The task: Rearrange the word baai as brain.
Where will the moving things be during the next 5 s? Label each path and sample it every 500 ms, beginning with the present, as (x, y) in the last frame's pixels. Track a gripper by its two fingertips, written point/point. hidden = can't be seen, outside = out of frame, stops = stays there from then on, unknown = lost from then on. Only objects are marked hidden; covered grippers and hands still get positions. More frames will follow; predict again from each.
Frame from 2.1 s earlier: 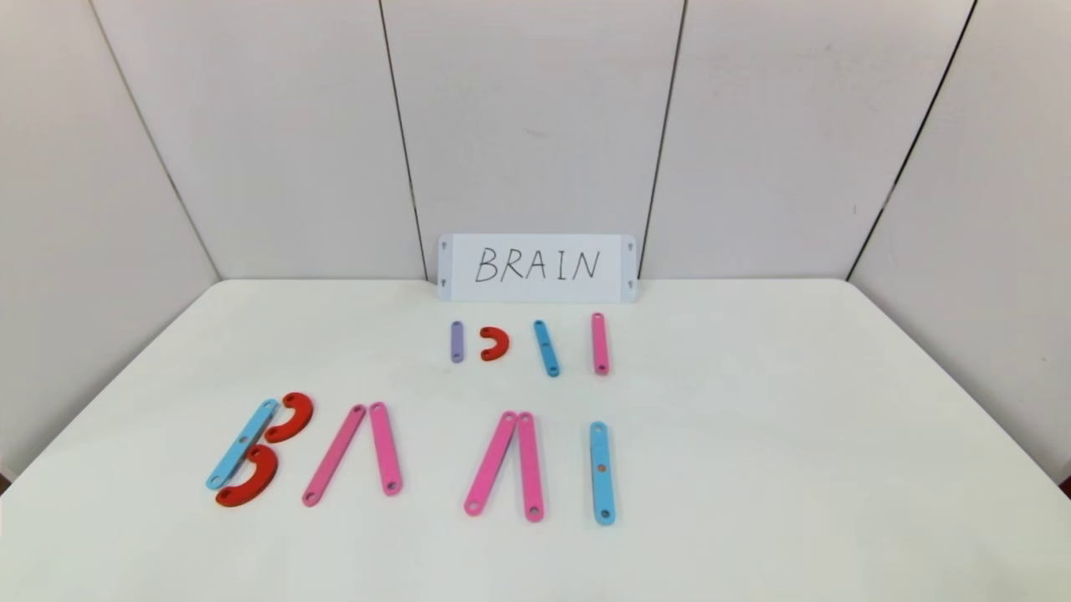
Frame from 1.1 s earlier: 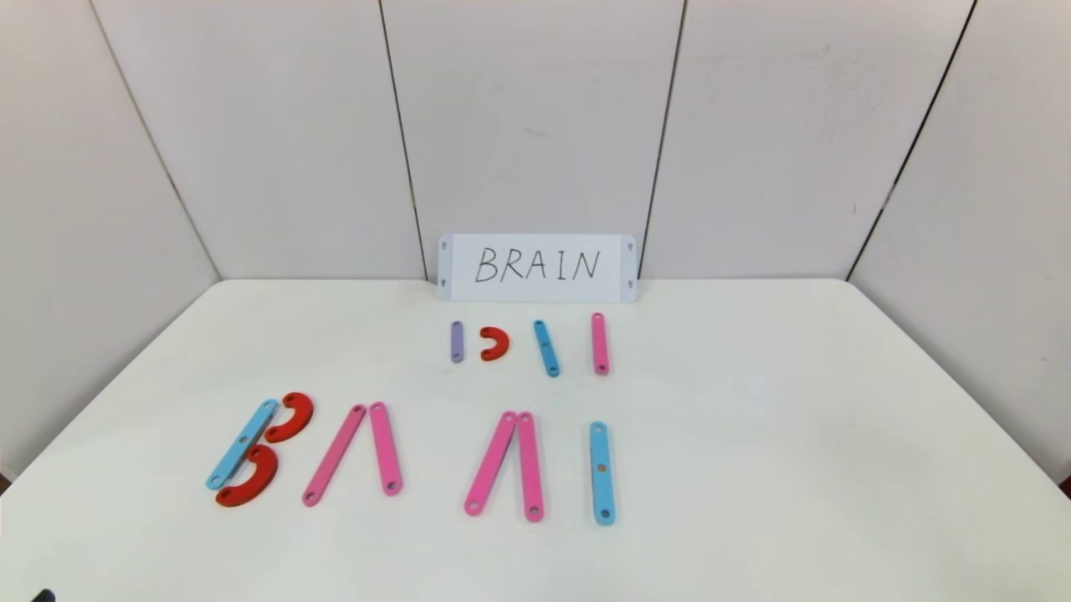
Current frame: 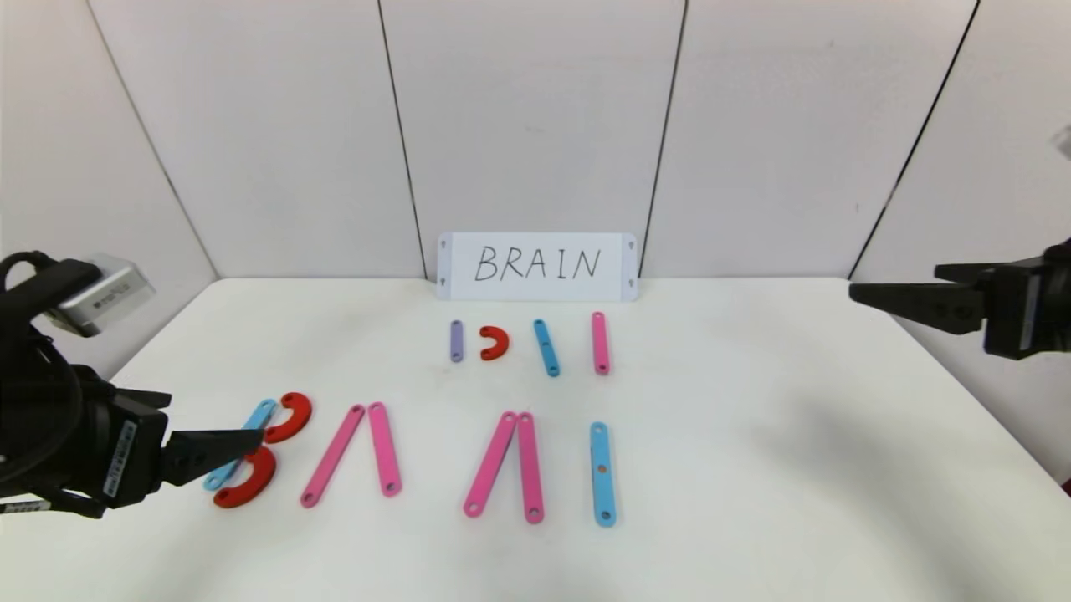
long pink strip: (333, 455) (333, 455) (333, 455) (333, 455) (333, 455) (333, 455) (333, 455) (334, 456) (334, 436) (332, 386) (335, 353)
robot's left gripper: (165, 401)/(253, 432) (213, 435)/(291, 469) (251, 447)/(324, 476) (273, 451)/(343, 475) (283, 455)/(352, 476) (285, 458)/(354, 479) (292, 456)/(355, 475) (313, 466)/(330, 471) (317, 467)/(327, 470) (318, 418)/(328, 419) (315, 347)/(325, 348)
robot's right gripper: (869, 287)/(949, 275) (767, 318)/(836, 304) (746, 337)/(813, 322) (740, 347)/(806, 331) (738, 349)/(804, 333) (737, 351)/(802, 335) (736, 354)/(801, 338) stops

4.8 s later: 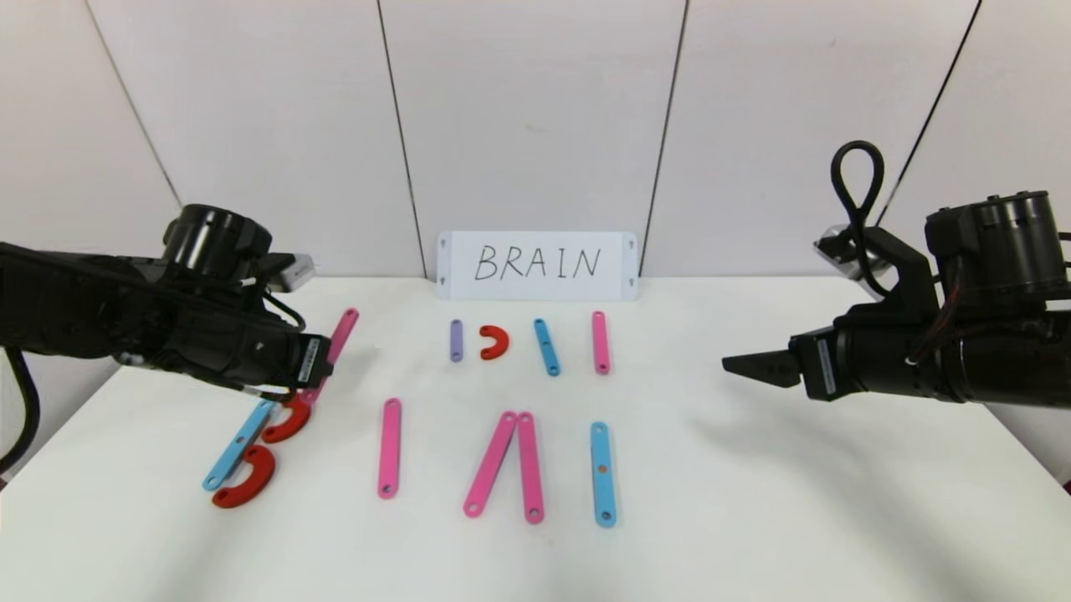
long pink strip: (331, 356) (340, 348) (348, 341) (353, 342) (354, 346) (355, 348) (355, 348) hidden hidden hidden hidden
robot's left gripper: (316, 372)/(326, 373) (327, 336)/(336, 337) (337, 350)/(344, 351) (341, 348)/(351, 350) (325, 344)/(369, 350) (315, 358)/(380, 357) (321, 404)/(401, 395) (332, 436)/(413, 430) (339, 440)/(419, 434) (341, 445)/(421, 439) (360, 446)/(405, 443)

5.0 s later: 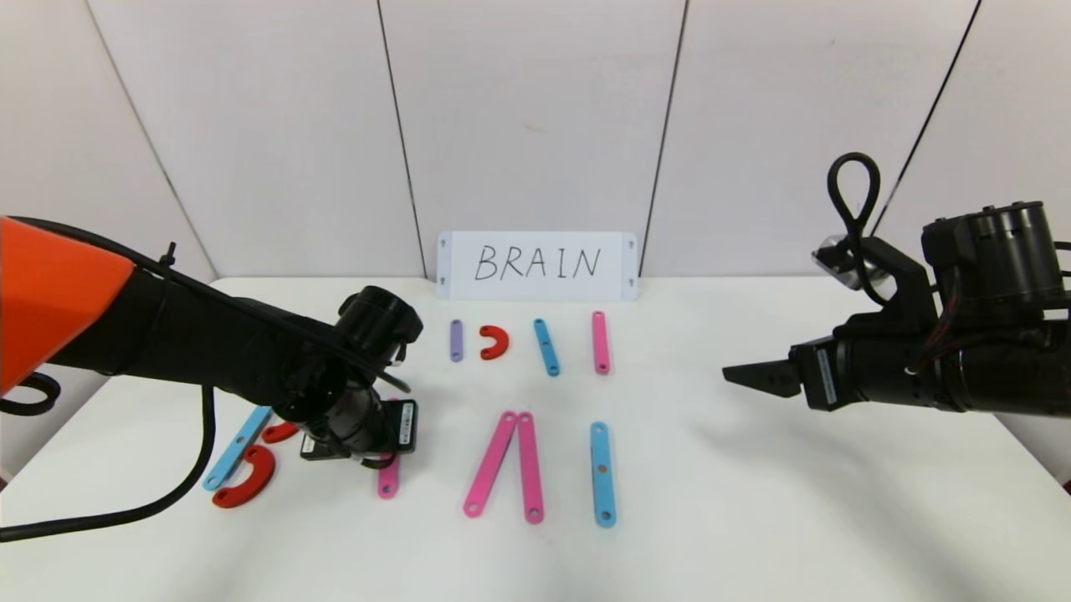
long pink strip: (390, 448) (385, 443) (412, 393) (459, 346) (478, 346) (498, 350) (510, 351) (516, 350) (520, 344) (523, 343) (533, 345)
robot's left gripper: (360, 446)/(405, 443) (378, 441)/(390, 441) (405, 390)/(416, 391) (452, 345)/(461, 348) (478, 332)/(486, 335) (492, 346)/(501, 348) (504, 345)/(513, 347) (509, 344)/(518, 346) (513, 340)/(522, 342) (515, 340)/(524, 342) (528, 343)/(537, 345)
robot's right gripper: (736, 369)/(801, 351) (736, 369)/(801, 351) (744, 360)/(810, 344) (749, 352)/(816, 337) (753, 351)/(820, 337) (748, 357)/(815, 342) stops

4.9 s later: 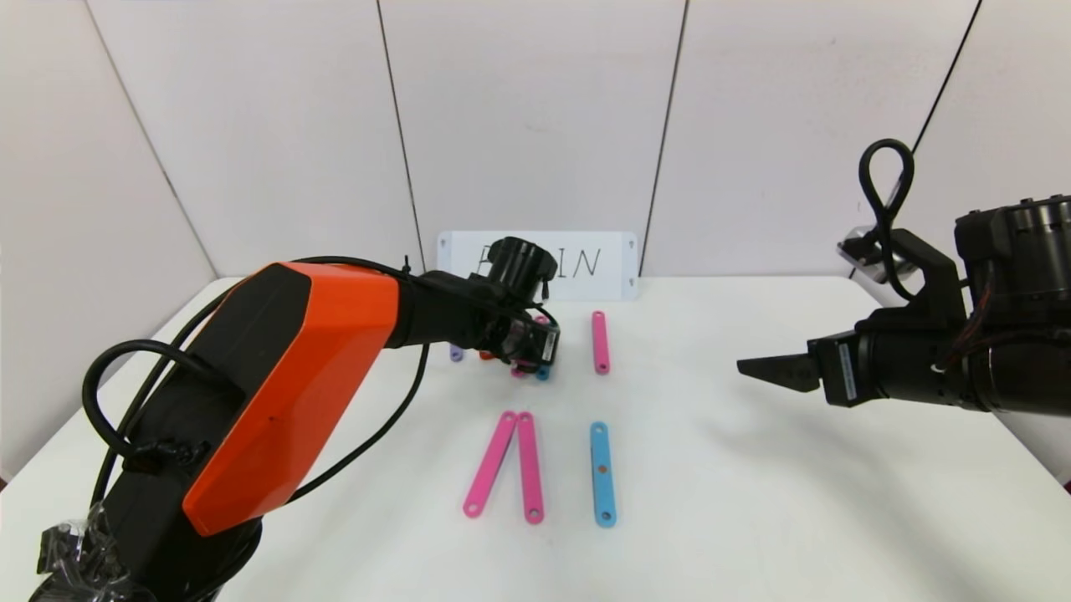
robot's left gripper: (525, 343)/(534, 345) (545, 344)/(554, 347) (540, 343)/(549, 345) (531, 344)/(541, 346) (526, 337)/(550, 342) (511, 333)/(570, 345) (520, 331)/(580, 341) (525, 329)/(586, 337) (482, 307)/(544, 312) (381, 309)/(447, 310) (324, 308)/(386, 307)

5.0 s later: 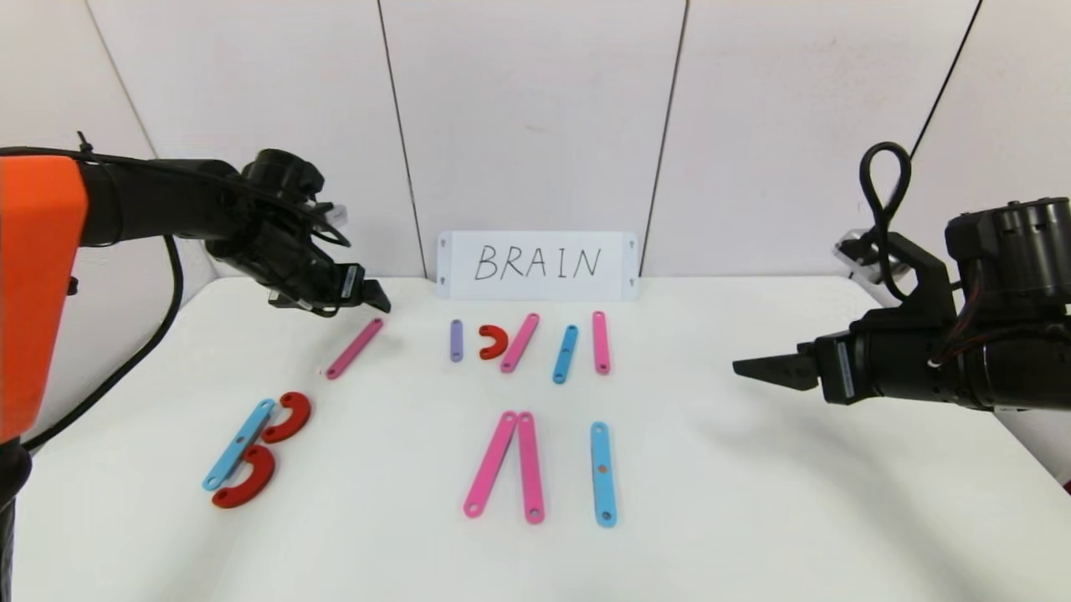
long pink strip: (355, 348) (355, 348) (355, 348) (355, 348) (353, 348) (352, 357) (347, 403) (345, 435) (344, 445) (342, 450) (341, 453)
robot's left gripper: (324, 308)/(386, 307) (308, 316)/(367, 317) (317, 335)/(375, 337) (328, 342)/(379, 346) (349, 345)/(361, 346) (349, 348)/(357, 349) (340, 389)/(350, 389) (340, 426)/(351, 426) (340, 435)/(351, 435) (324, 439)/(367, 439) (310, 434)/(388, 435)

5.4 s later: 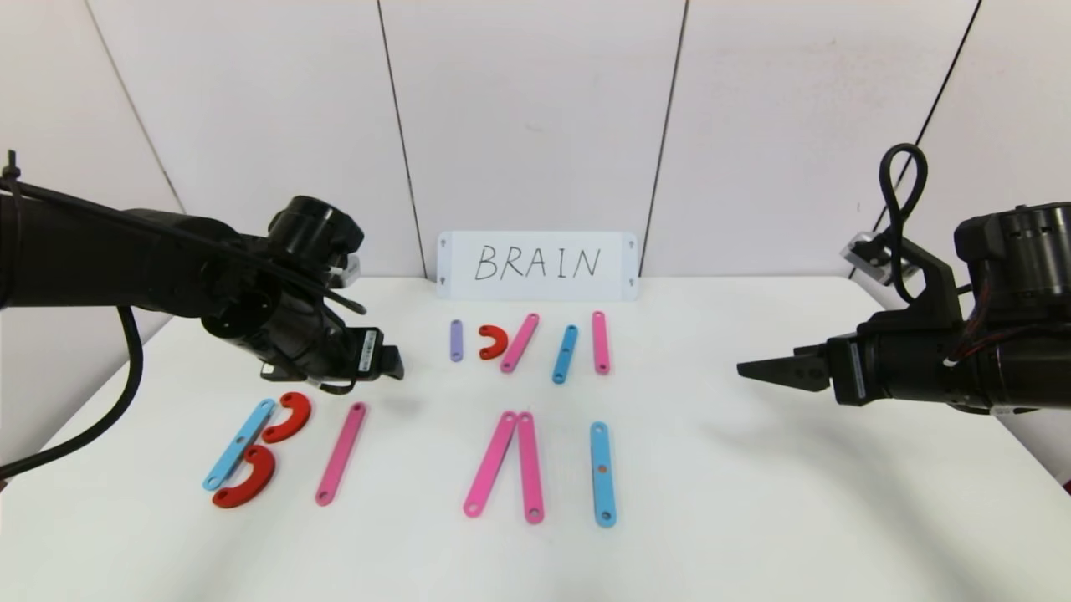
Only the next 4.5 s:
robot's left gripper: (316, 381)/(394, 381) (354, 318)/(427, 322) (407, 313)/(472, 318) (441, 315)/(502, 320) (451, 319)/(512, 325) (451, 317)/(512, 322) (453, 324)/(514, 329) (458, 332)/(518, 338) (464, 334)/(525, 337) (466, 332)/(527, 335)

